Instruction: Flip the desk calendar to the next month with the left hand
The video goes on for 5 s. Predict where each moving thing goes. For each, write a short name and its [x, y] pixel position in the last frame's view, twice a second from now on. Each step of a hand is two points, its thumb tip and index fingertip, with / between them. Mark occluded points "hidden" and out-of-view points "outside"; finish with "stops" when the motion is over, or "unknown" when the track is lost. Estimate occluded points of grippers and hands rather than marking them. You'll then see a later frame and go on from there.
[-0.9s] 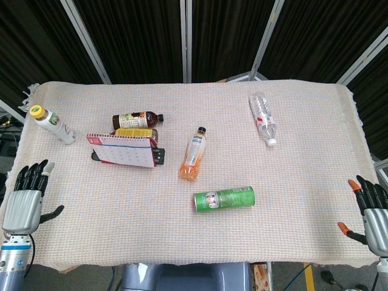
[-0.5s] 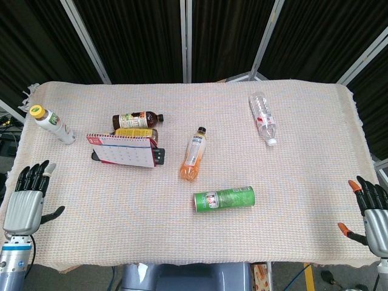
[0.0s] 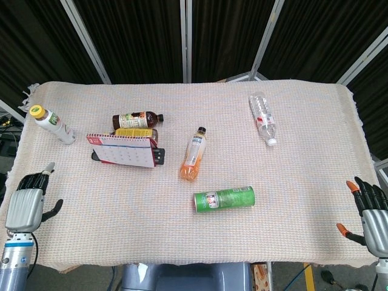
desk calendar: [123, 150] [123, 150] [123, 150] [123, 150] [123, 150] [125, 151] [125, 138] [124, 135] [126, 144] [124, 150] [124, 149]
left robot hand: [61, 201]/[53, 163] [68, 189]/[71, 168] [82, 182]/[85, 163] [93, 177]/[96, 160] [100, 174]/[102, 157] [110, 168]/[108, 152] [109, 159]/[112, 133] [113, 164]/[112, 125] [111, 162]/[109, 122] [103, 165]/[98, 124] [86, 176]/[80, 133]
right robot hand: [338, 225]/[348, 182] [337, 224]/[347, 181] [339, 223]/[349, 180] [339, 222]/[350, 180] [339, 222]/[351, 179] [339, 222]/[350, 179] [340, 223]/[351, 180] stops

